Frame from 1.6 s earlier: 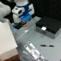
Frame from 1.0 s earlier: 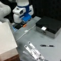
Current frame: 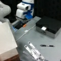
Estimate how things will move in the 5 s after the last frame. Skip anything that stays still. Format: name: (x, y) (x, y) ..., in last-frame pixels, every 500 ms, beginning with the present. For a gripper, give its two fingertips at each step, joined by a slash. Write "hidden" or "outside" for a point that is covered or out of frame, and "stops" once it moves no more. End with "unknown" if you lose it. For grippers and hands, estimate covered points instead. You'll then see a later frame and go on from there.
white spiral notebook: (3, 38) (3, 38) (3, 38) (3, 38) (2, 38) stops
gripper: (21, 24)/(27, 22) (22, 23)/(26, 23) (21, 22)/(22, 24) (14, 22)/(15, 25) (4, 25)/(8, 27) (6, 25)/(9, 27) (6, 25)/(9, 27) (3, 29)/(6, 30) (3, 28)/(6, 29) (3, 26)/(6, 28) (4, 27)/(5, 28)

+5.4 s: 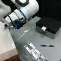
white spiral notebook: (2, 39) (5, 37) (8, 35) (14, 30) (22, 26) (28, 29) (31, 38) (32, 43) (33, 45) (33, 47) (33, 49)
gripper: (4, 28)/(4, 28) (4, 28)/(4, 28) (8, 26)/(8, 26) (15, 20)/(15, 20) (22, 15)/(22, 16) (28, 18)/(28, 19) (30, 31)/(30, 31) (31, 34)/(31, 34) (32, 35)/(32, 35) (32, 38)/(32, 38) (31, 39)/(31, 39)

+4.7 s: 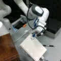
white spiral notebook: (34, 48) (32, 49) (31, 49) (31, 49) (35, 54) stops
gripper: (32, 38)/(32, 39) (31, 40)/(30, 40) (30, 40)/(30, 40) (30, 39)/(29, 39) (30, 39)/(29, 39) (31, 39)/(29, 39) (31, 35)/(29, 35) (28, 29)/(29, 29) (23, 27)/(26, 25) (19, 25)/(24, 23) (16, 24)/(21, 22)

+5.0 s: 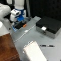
gripper: (16, 24)/(21, 22) (16, 24)/(21, 22) (18, 24)/(23, 22) (21, 25)/(23, 25) (23, 26)/(23, 26) (23, 29)/(23, 29) (24, 30)/(24, 30) (24, 31)/(24, 31) (24, 32)/(24, 32) (24, 33)/(24, 33) (24, 33)/(24, 33)

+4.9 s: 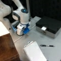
gripper: (25, 33)/(25, 33) (23, 31)/(23, 31) (23, 29)/(23, 29) (23, 26)/(23, 26) (24, 25)/(24, 25) (24, 23)/(27, 21) (28, 23)/(32, 20) (35, 23)/(38, 18) (35, 23)/(39, 17) (35, 27)/(39, 21) (36, 30)/(40, 22)

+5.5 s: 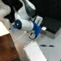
black box lid with white tab: (50, 24) (50, 24) (50, 24) (50, 24) (50, 24) (50, 24) (50, 24) (50, 24) (50, 24) (50, 23) (51, 22)
gripper: (38, 31)/(41, 24) (39, 32)/(42, 25) (39, 32)/(42, 25) (40, 31)/(43, 24) (41, 31)/(43, 24) (41, 30)/(44, 24) (41, 30)/(44, 24) (43, 28)/(43, 26) (43, 27)/(43, 26) (43, 26)/(44, 25) (44, 24)/(44, 23)

